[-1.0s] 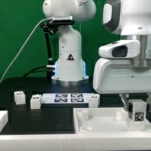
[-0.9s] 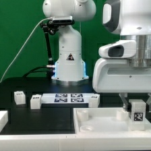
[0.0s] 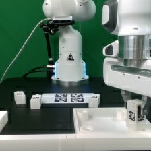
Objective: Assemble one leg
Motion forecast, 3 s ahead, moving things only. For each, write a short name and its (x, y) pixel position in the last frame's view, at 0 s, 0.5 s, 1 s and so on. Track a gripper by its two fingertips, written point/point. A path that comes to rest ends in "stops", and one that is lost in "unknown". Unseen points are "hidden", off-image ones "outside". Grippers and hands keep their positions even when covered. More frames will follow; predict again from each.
white table leg with marker tags: (136, 115) (136, 115) (137, 115) (137, 115) (136, 115) (135, 115) (130, 115)
white square tabletop: (111, 122) (111, 122) (111, 122) (111, 122) (111, 122) (110, 122) (108, 121)
gripper: (131, 109)/(141, 112) (130, 108)/(143, 114) (123, 108)/(150, 114) (121, 110)/(150, 111) (123, 112)/(146, 110) (128, 111)/(140, 111) (125, 110)/(138, 112)

